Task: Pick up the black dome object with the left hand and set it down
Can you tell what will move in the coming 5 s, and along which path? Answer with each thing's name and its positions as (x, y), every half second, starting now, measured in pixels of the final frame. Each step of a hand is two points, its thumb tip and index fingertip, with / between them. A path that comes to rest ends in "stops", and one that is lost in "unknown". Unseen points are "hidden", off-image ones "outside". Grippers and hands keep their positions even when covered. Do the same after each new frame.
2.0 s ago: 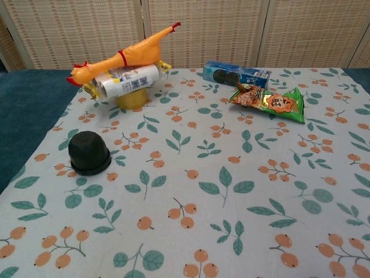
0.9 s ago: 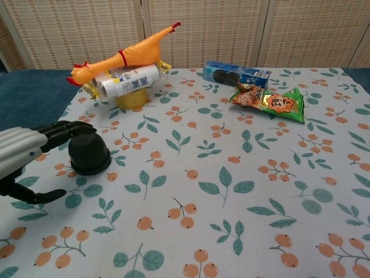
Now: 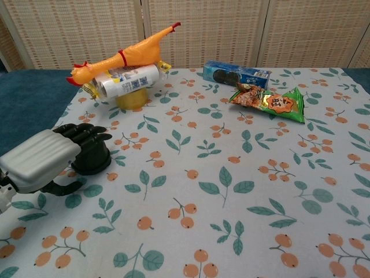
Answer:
black dome dice cup: (89, 152) (90, 151) (88, 147) (90, 146) (91, 144) (90, 142) (82, 120) (46, 74) (11, 56) (29, 70) (37, 96)
black round base tray: (91, 161) (92, 160) (90, 156) (92, 154) (92, 152) (92, 151) (90, 128) (55, 72) (15, 45) (40, 75) (43, 104)
left robot hand: (82, 183)/(111, 136) (88, 175)/(116, 134) (86, 170)/(113, 131) (87, 168)/(113, 133) (88, 166)/(114, 134) (87, 164)/(113, 133) (83, 140)/(101, 103) (58, 87)/(52, 53) (29, 63)/(12, 40) (34, 80)/(41, 47) (31, 114)/(62, 91)

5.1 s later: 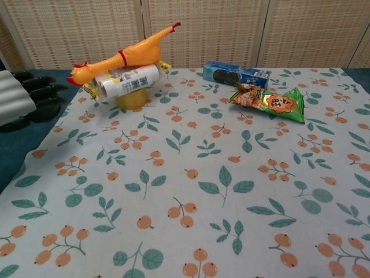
black dome dice cup: (38, 102) (27, 56) (17, 100) (61, 99) (80, 153) (82, 142) (81, 146) (82, 149) (83, 151) (83, 152) (82, 147)
black round base tray: (43, 110) (42, 66) (30, 104) (74, 110) (85, 160) (85, 149) (83, 155) (83, 158) (86, 159) (86, 160) (86, 155)
left robot hand: (29, 121)/(66, 101) (32, 80)/(42, 33) (10, 118)/(24, 79) (55, 127)/(86, 73) (69, 178)/(108, 134) (76, 165)/(106, 132) (75, 170)/(106, 135) (74, 174)/(105, 131) (78, 169)/(108, 120) (78, 166)/(108, 119) (77, 159)/(104, 121)

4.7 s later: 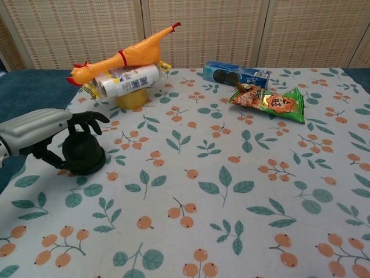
black dome dice cup: (83, 152) (81, 143) (80, 140) (84, 156) (79, 147) (73, 145) (90, 152) (87, 157) (82, 157) (74, 149) (58, 144)
black round base tray: (86, 160) (85, 152) (85, 149) (87, 165) (83, 157) (77, 155) (98, 164) (92, 167) (88, 169) stops
left robot hand: (78, 165)/(109, 121) (76, 155)/(100, 121) (74, 152)/(95, 126) (75, 166)/(99, 141) (72, 156)/(94, 133) (70, 157)/(91, 135) (79, 152)/(102, 132) (80, 164)/(104, 137) (78, 167)/(106, 130) (70, 152)/(100, 114) (54, 142)/(88, 106)

